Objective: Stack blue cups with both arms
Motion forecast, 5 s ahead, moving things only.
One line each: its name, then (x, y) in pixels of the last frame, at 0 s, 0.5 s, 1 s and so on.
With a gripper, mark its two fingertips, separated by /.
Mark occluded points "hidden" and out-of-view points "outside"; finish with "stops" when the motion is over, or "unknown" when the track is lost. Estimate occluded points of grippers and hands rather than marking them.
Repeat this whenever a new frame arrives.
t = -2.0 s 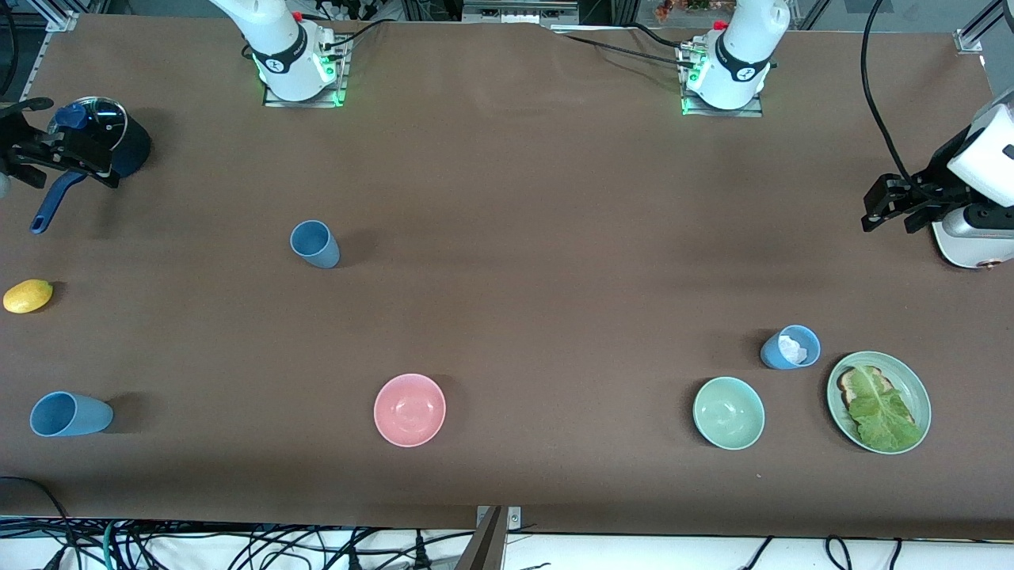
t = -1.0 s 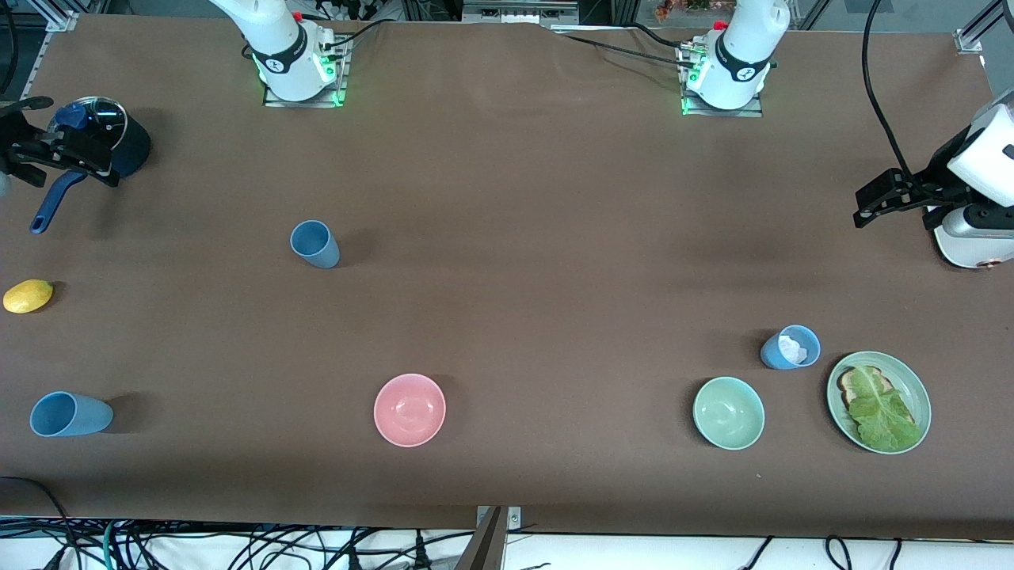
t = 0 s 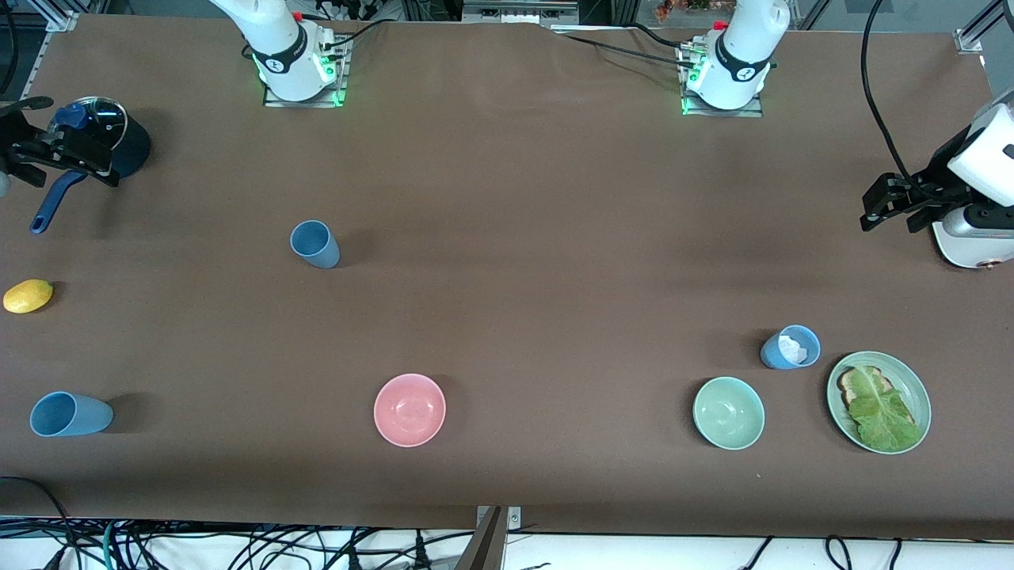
robot's left gripper: (863, 224)/(909, 226) (878, 226)/(889, 227) (880, 227)/(887, 227) (867, 225)/(907, 226) (860, 221)/(925, 223) (860, 221)/(925, 223) (860, 221)/(925, 223) (848, 247)/(911, 249) (809, 288)/(864, 290) (803, 301)/(854, 301) (818, 324)/(867, 324)

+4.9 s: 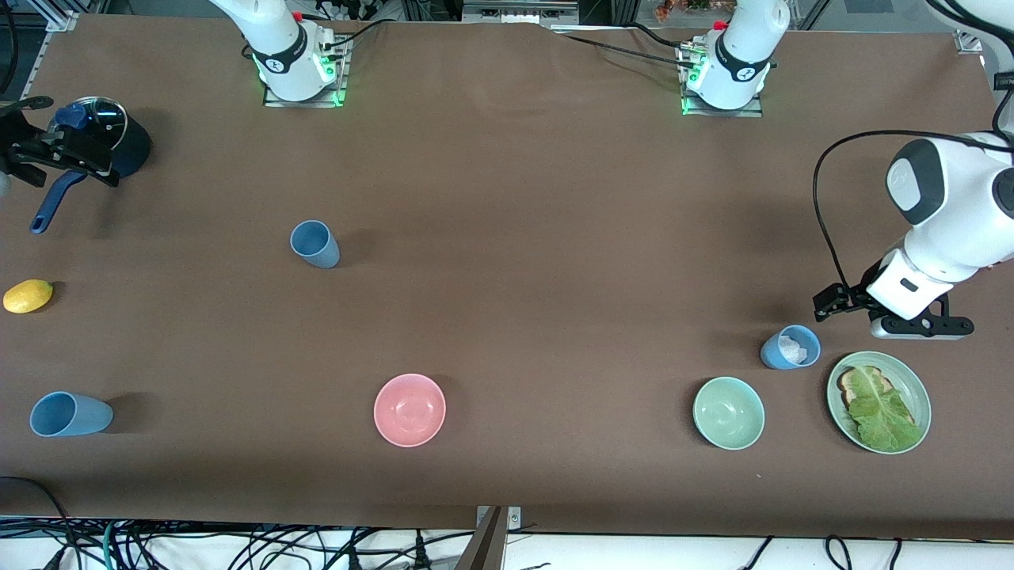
blue cup with white contents: (791, 347) (791, 347) (791, 347) (791, 350) (791, 355) (788, 357) (782, 356) (775, 351) (764, 341) (716, 313) (631, 284)
robot's left gripper: (819, 317)/(869, 318) (808, 340)/(856, 341) (804, 353)/(851, 353) (801, 364)/(846, 364) (794, 368)/(831, 369) (802, 370)/(820, 370) (787, 358)/(797, 358) (777, 351)/(780, 351) (785, 346)/(787, 345) (730, 310)/(733, 310) (645, 281)/(647, 280)

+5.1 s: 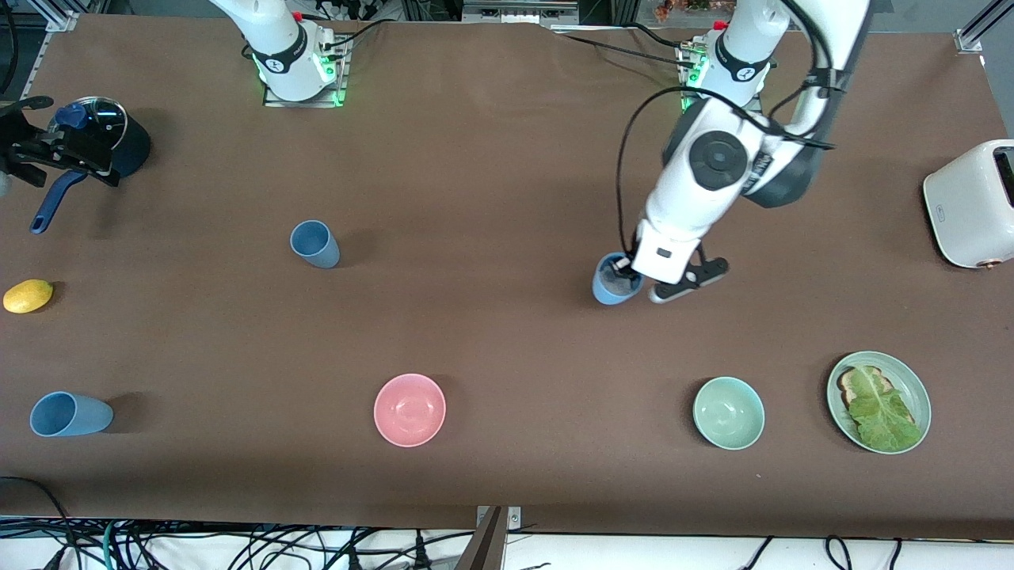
blue cup with white contents: (618, 279) (562, 267) (527, 273) (526, 277) (524, 280) stops
robot's left gripper: (631, 275)/(633, 274) (572, 258)/(575, 257) (538, 267)/(541, 266) (536, 273)/(538, 272) (528, 279)/(539, 272) (525, 282)/(538, 273) (525, 283)/(537, 274) (535, 283)/(545, 276) stops
robot's right gripper: (45, 180)/(113, 180) (96, 199)/(161, 192) (165, 245)/(221, 236) (210, 262)/(246, 256) (262, 262)/(292, 257) (267, 243)/(295, 238) (277, 245)/(301, 241) (279, 244)/(302, 240) (284, 244)/(301, 242) (293, 247)/(295, 246) (278, 255)/(280, 254)

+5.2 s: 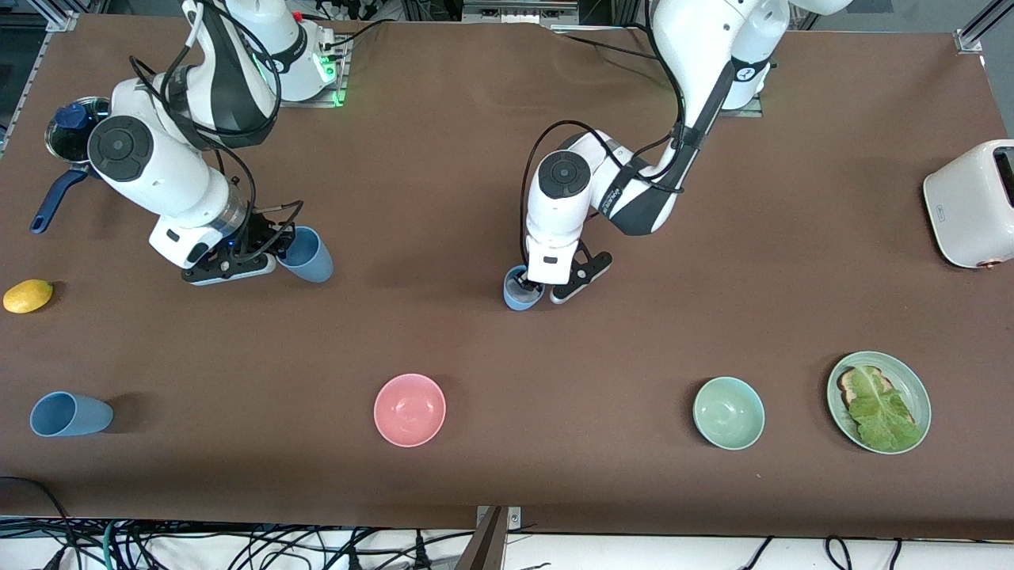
empty blue cup: (304, 255) (296, 243) (291, 232) (328, 228) (391, 226) (471, 233) (506, 240) (519, 248) (518, 261) (518, 265) (519, 269)
robot's left gripper: (536, 286)/(547, 278) (531, 286)/(546, 276) (522, 287)/(537, 275) (531, 280)/(546, 268) (591, 273)/(609, 261) (690, 264)/(712, 255) (800, 253)/(825, 248) (872, 249)/(900, 249) (861, 246)/(917, 247) (861, 246)/(921, 247) (875, 243)/(935, 246)
robot's right gripper: (276, 255)/(279, 255) (262, 247)/(265, 247) (258, 235)/(261, 235) (299, 228)/(302, 228) (355, 224)/(358, 224) (449, 226)/(451, 226) (490, 232)/(492, 233) (494, 244)/(497, 244) (492, 255)/(495, 256) stops

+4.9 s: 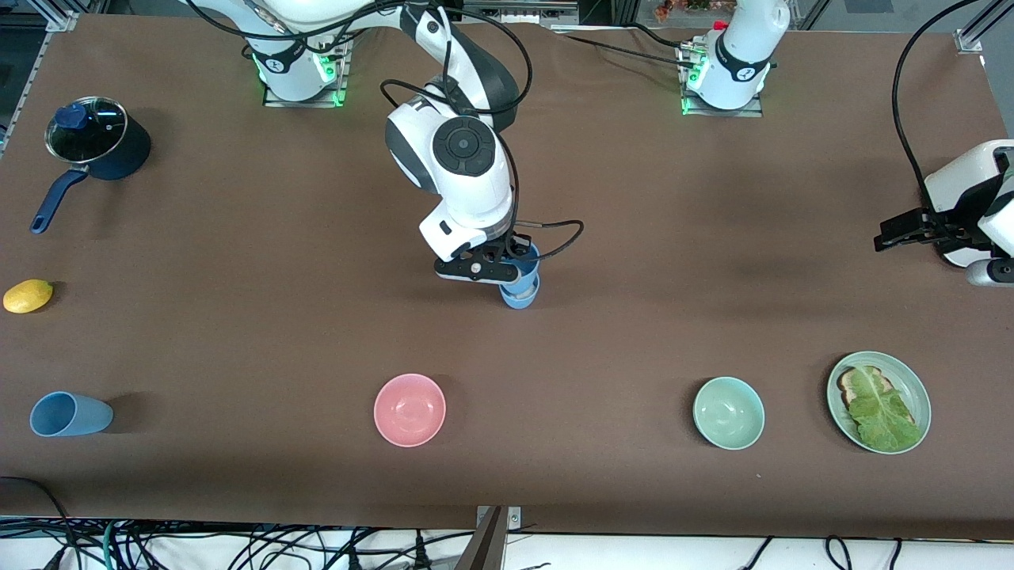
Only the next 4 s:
robot's left gripper: (877, 244)/(937, 246) (865, 238)/(927, 242) (863, 225)/(925, 230) (848, 215)/(908, 219) (843, 208)/(902, 211) (843, 208)/(903, 211) (852, 207)/(913, 210) stops
robot's right gripper: (493, 262)/(495, 262) (496, 265)/(498, 265) (493, 267)/(497, 267) (466, 268)/(503, 273) (316, 255)/(373, 259) (166, 197)/(228, 198) (138, 187)/(201, 186) stops

